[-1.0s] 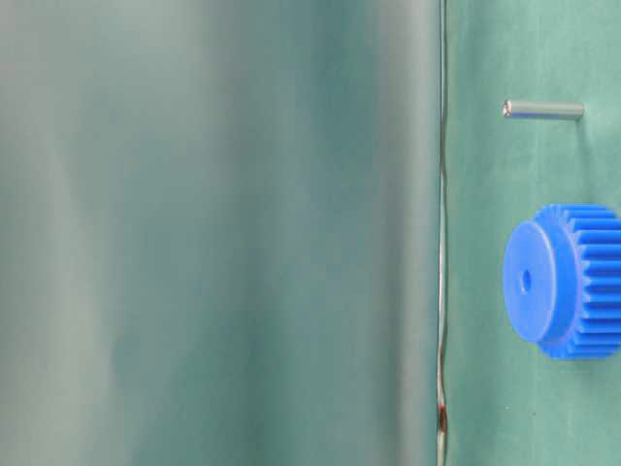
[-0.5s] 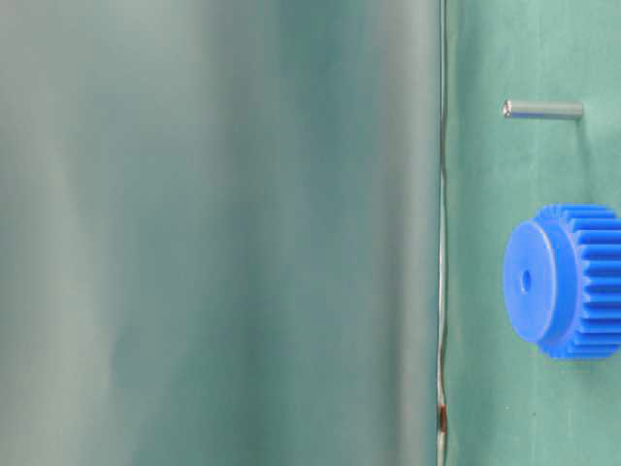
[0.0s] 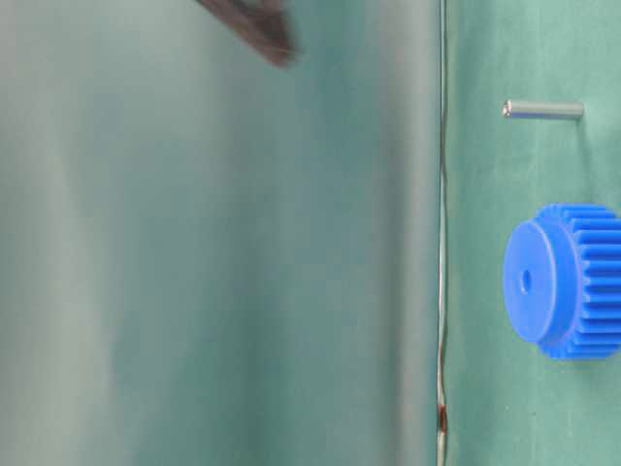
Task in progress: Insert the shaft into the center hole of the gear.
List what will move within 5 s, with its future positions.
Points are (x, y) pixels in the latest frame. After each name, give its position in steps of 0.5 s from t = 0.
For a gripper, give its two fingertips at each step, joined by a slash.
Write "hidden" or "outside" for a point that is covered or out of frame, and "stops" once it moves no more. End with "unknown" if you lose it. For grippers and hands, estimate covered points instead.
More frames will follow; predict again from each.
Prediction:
metal shaft: (543, 110) (543, 110) (529, 109) (493, 109) (458, 108) (439, 140) (434, 195) (440, 237) (464, 260) (489, 283) (494, 287)
black robot gripper: (292, 58)/(283, 63) (476, 104)/(440, 114) (519, 114)/(481, 119) (479, 114)/(454, 117) (439, 114)/(427, 115) (419, 145)/(413, 146) (413, 200)/(407, 201) (419, 243)/(413, 244) (444, 267)/(438, 268) (468, 291)/(462, 291) (474, 296)/(468, 296)

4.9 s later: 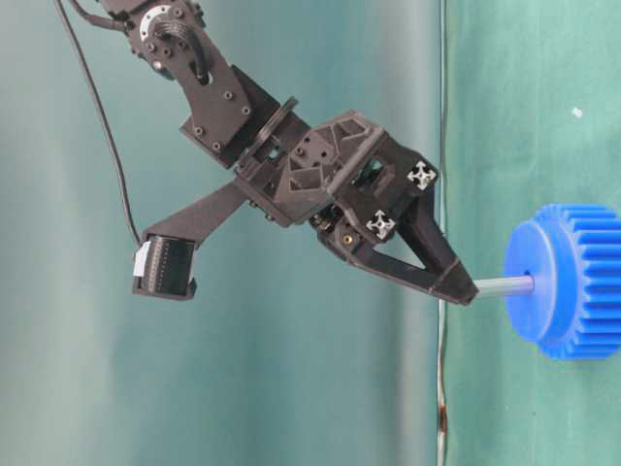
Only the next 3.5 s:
metal shaft: (494, 287) (487, 285) (473, 282) (495, 282) (542, 287) (547, 288) stops
black robot gripper: (474, 296)/(468, 296) (467, 293)/(461, 293) (454, 289)/(448, 290) (475, 288)/(470, 289) (522, 296)/(516, 295) (530, 295)/(522, 295) (445, 280)/(437, 281) (349, 263)/(340, 265)

